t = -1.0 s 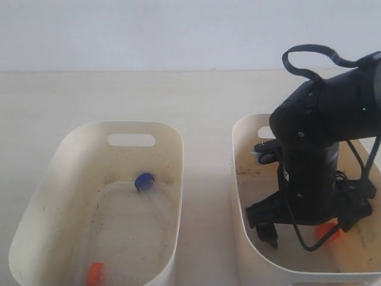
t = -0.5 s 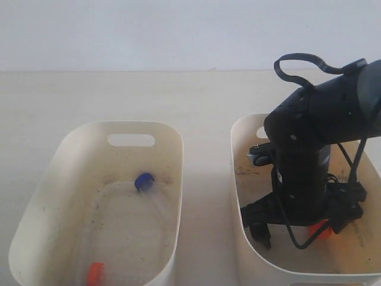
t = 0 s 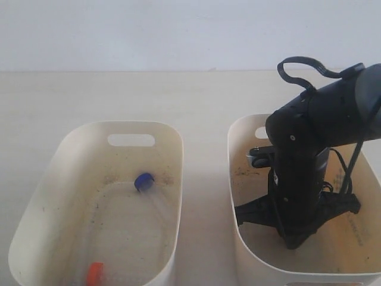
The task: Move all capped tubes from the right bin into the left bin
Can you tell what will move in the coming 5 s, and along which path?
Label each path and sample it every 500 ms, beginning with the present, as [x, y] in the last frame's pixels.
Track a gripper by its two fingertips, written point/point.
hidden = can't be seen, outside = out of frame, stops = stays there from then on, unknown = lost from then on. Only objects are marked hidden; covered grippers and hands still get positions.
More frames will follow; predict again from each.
clear tube with orange cap: hidden hidden hidden hidden [291, 219] [289, 214] [285, 209] [285, 207] [289, 190] [274, 126] [162, 162]
robot's right gripper: [291, 243]/[292, 243] [301, 251]/[302, 251] [298, 252]/[299, 252] [299, 254]/[300, 253] [285, 258]/[304, 256] [269, 245]/[303, 243] [255, 216]/[312, 223] [272, 214]/[294, 218] [275, 194]/[299, 199] [245, 123]/[269, 132] [125, 172]/[151, 166]

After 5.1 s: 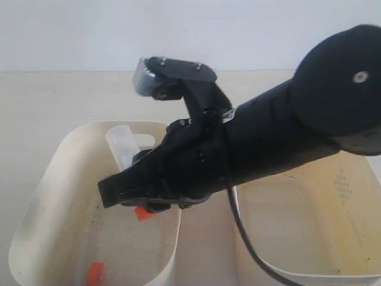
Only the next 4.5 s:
clear tube with orange cap: [132, 172] [133, 246] [129, 251] stops
robot's right gripper: [115, 196]/[144, 187] [125, 138]/[126, 138] [206, 69]/[207, 69] outside outside outside outside outside stops

